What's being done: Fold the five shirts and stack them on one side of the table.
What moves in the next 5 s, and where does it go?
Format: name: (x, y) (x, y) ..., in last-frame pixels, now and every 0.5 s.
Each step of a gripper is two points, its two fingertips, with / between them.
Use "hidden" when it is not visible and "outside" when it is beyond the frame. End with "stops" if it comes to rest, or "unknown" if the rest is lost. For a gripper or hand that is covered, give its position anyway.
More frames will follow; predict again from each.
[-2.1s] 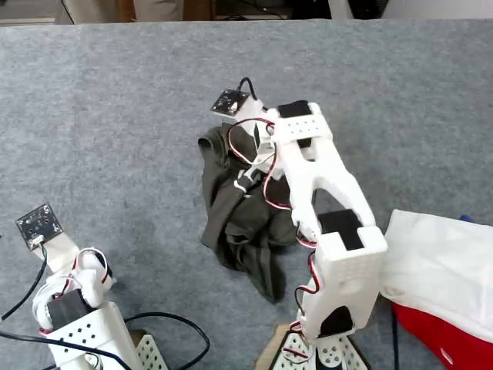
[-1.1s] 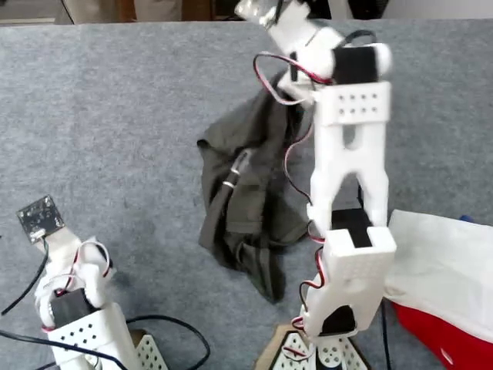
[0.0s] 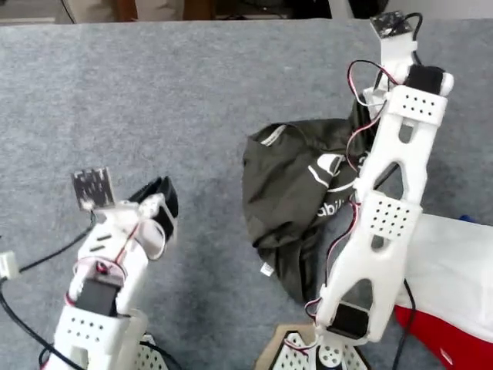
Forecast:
dark olive printed T-shirt: (308, 189) (308, 190) (308, 190) (299, 172) (297, 174) (297, 176) (297, 176) (297, 176) (297, 176) (297, 176) (292, 173)
left gripper: (160, 178)/(168, 177) (227, 168)/(237, 170) (250, 171)/(266, 173) (250, 98)/(259, 99) (256, 91)/(267, 91) (206, 94)/(230, 96) (136, 114)/(151, 113) (118, 146)/(126, 146) (149, 148)/(156, 147) (142, 146)/(150, 145) (142, 153)/(149, 152)
right gripper: (367, 112)/(374, 112) (376, 125)/(384, 125) (381, 131)/(389, 131) (377, 134)/(385, 134) (376, 137)/(386, 135) (374, 123)/(392, 118) (302, 122)/(321, 113) (281, 112)/(301, 102) (322, 120)/(342, 112) (332, 147)/(346, 142) (300, 125)/(309, 122)

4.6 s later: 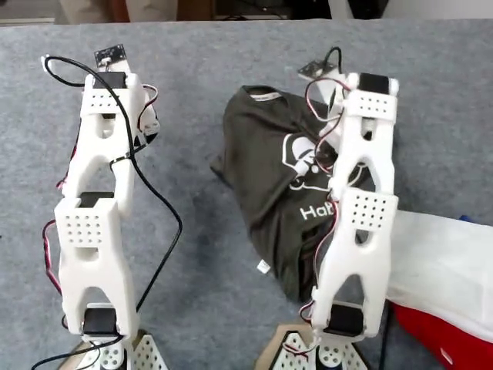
dark olive printed T-shirt: (297, 176) (291, 172) (277, 136) (285, 129) (285, 136) (285, 136) (282, 140) (277, 146) (231, 162) (179, 150) (161, 146)
left gripper: (139, 146)/(146, 145) (143, 155)/(150, 154) (139, 156)/(146, 155) (139, 156)/(146, 155) (139, 156)/(146, 155) (139, 156)/(146, 155) (120, 159)/(128, 158) (89, 163)/(99, 162) (35, 207)/(49, 204) (28, 224)/(39, 210) (32, 224)/(43, 211)
right gripper: (333, 153)/(345, 148) (292, 119)/(300, 115) (257, 45)/(264, 42) (339, 48)/(347, 46) (330, 119)/(347, 114) (312, 134)/(326, 130) (280, 159)/(291, 154) (239, 189)/(246, 184) (185, 154)/(193, 148) (114, 85)/(122, 79) (116, 81)/(134, 53)

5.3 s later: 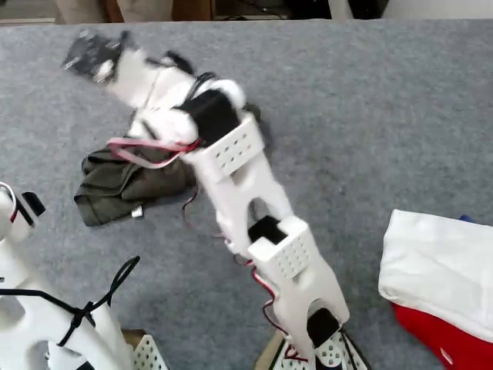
dark olive printed T-shirt: (166, 158) (175, 156) (185, 155) (209, 159) (243, 167) (277, 176) (286, 174) (287, 173) (287, 173) (287, 173) (278, 189)
left gripper: (32, 224)/(43, 211) (38, 224)/(50, 212) (44, 224)/(57, 213) (74, 211)/(87, 202) (120, 188)/(131, 183) (166, 165)/(176, 164) (143, 123)/(163, 121) (178, 119)/(206, 119) (235, 162)/(259, 164) (254, 181)/(267, 183) (214, 221)/(222, 224)
right gripper: (139, 116)/(173, 55) (192, 126)/(215, 90) (245, 136)/(257, 124) (295, 149)/(303, 147) (345, 164)/(353, 162) (395, 178)/(402, 178) (410, 148)/(422, 147) (412, 130)/(428, 129) (403, 134)/(418, 133) (384, 142)/(400, 141) (374, 144)/(388, 142)

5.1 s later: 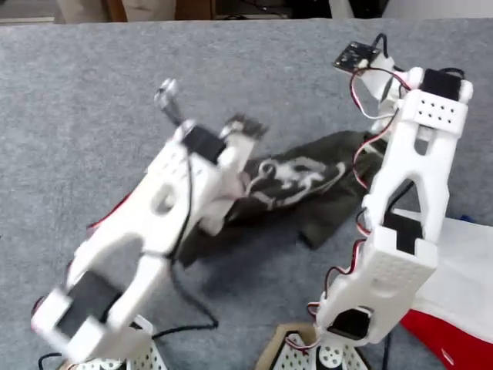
dark olive printed T-shirt: (276, 194) (254, 217) (254, 220) (254, 220) (259, 196) (263, 193) (263, 193) (257, 193) stops
left gripper: (200, 235)/(208, 239) (146, 296)/(153, 301) (135, 266)/(158, 262) (123, 197)/(151, 181) (131, 177)/(157, 163) (150, 158)/(175, 146) (183, 160)/(197, 160) (152, 153)/(159, 153) (160, 168)/(168, 168) (168, 183)/(177, 184) (164, 207)/(173, 208)
right gripper: (374, 143)/(387, 141) (327, 137)/(344, 133) (271, 158)/(287, 154) (273, 143)/(281, 140) (294, 85)/(302, 82) (310, 96)/(317, 93) (308, 114)/(316, 111) stops

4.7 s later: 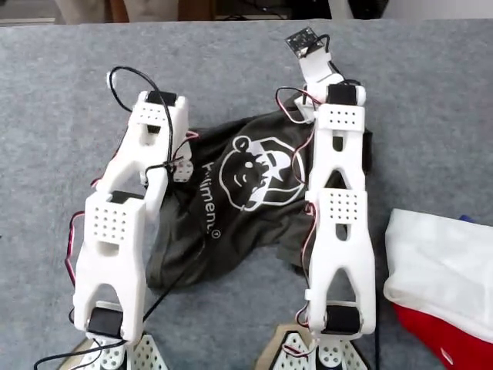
left gripper: (171, 190)/(180, 190) (160, 213)/(169, 214) (157, 205)/(167, 206) (169, 177)/(181, 177) (165, 196)/(175, 197) (153, 179)/(169, 178) (150, 168)/(171, 166) (155, 179)/(174, 179) (157, 180)/(170, 181) (155, 157)/(163, 157) (154, 108)/(162, 108)

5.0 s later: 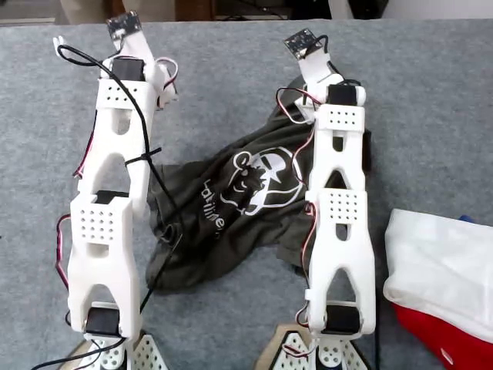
dark olive printed T-shirt: (260, 195) (260, 195) (259, 195) (257, 192) (251, 185) (250, 185) (250, 185) (249, 186) stops
left gripper: (154, 108)/(162, 108) (146, 166)/(172, 165) (155, 168)/(175, 168) (161, 151)/(168, 151) (151, 115)/(158, 115) (156, 130)/(163, 129) (160, 145)/(168, 144) (150, 176)/(158, 177) (148, 185)/(155, 186) (135, 145)/(143, 144) (137, 124)/(145, 122)

